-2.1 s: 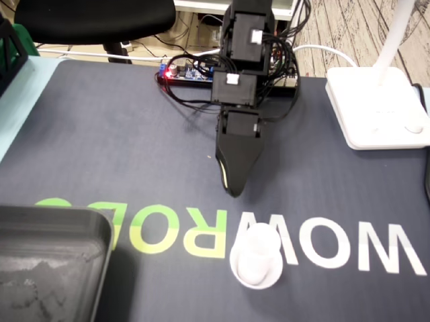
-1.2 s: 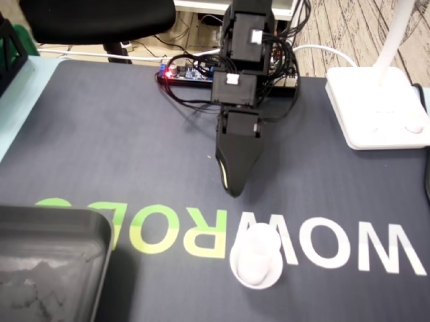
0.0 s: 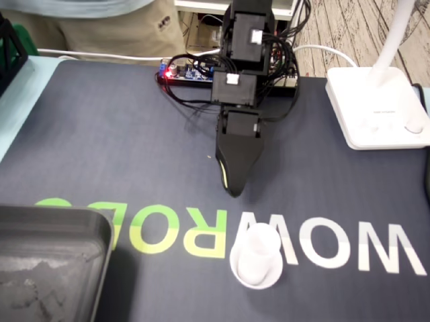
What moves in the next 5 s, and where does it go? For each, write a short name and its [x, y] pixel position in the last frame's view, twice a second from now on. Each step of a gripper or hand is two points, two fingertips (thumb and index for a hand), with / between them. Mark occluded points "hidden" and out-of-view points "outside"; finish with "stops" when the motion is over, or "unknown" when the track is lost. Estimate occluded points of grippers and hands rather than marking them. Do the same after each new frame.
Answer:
black robot gripper: [232, 195]/[236, 197] [232, 195]/[236, 197] [232, 195]/[236, 197] [232, 195]/[236, 197] [232, 195]/[236, 197] [232, 195]/[236, 197] [233, 195]/[236, 197] [231, 196]/[241, 198] [224, 195]/[259, 196] [221, 194]/[283, 194] [223, 208]/[288, 208]

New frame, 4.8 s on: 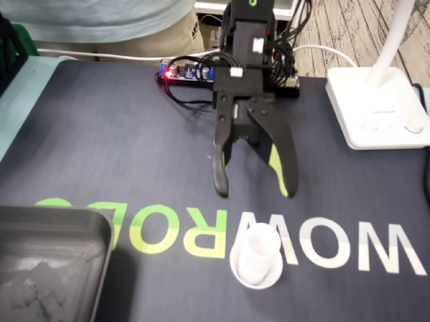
white plastic tube: [258, 253] [258, 253] [259, 254] [259, 254] [259, 254] [258, 253] [254, 259] [257, 257] [262, 252] [152, 231] [5, 244]
black robot gripper: [224, 197]/[289, 197] [220, 224]/[286, 225] [227, 249]/[294, 249] [233, 271]/[298, 270] [233, 286]/[296, 284] [236, 293]/[285, 293] [240, 297]/[274, 299] [245, 295]/[277, 296] [251, 290]/[284, 292] [113, 266]/[130, 269] [0, 272]/[0, 278]

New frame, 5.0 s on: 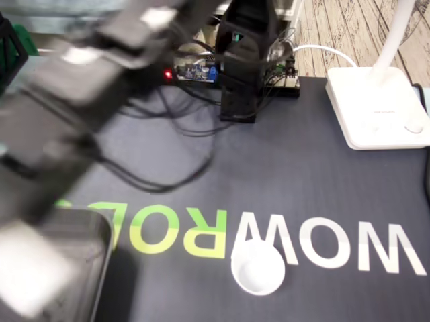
white plastic tube: [5, 244] hidden hidden hidden hidden [216, 203] [245, 236] [273, 268] [271, 264] [268, 259] [247, 259]
small white cup: [258, 268] [258, 268] [258, 268] [258, 268] [258, 268] [258, 268] [258, 268] [258, 268] [256, 261] [255, 254] [247, 252]
black robot gripper: [0, 272]/[0, 278] outside outside outside [0, 312]/[0, 321] [198, 237]/[216, 240] [226, 277]/[252, 279] [255, 318]/[288, 319] [253, 311]/[288, 311] [252, 303]/[287, 303] [227, 301]/[269, 303]

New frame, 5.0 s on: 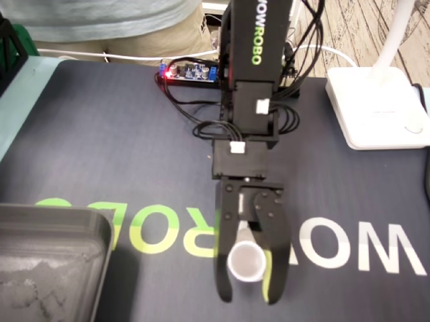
white plastic tube: [247, 259] [253, 249] [250, 244] stops
black robot gripper: [227, 301]/[269, 303] [230, 295]/[279, 295] [260, 267]/[322, 265] [262, 219]/[327, 209] [234, 196]/[259, 191] [224, 195]/[225, 197] [231, 195]/[232, 197] stops

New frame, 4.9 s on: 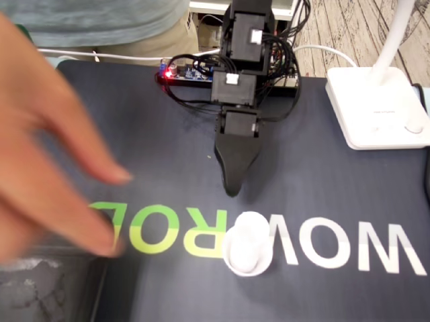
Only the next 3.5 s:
white plastic tube: [249, 242] [249, 242] [250, 240] [231, 248] stops
small white cup: [247, 250] [247, 250] [247, 249] [230, 257] stops
human hand: [128, 178]/[118, 250] [234, 216]/[250, 299] [234, 224]/[258, 286] [219, 229]/[237, 295] [126, 102]/[105, 184] outside outside outside

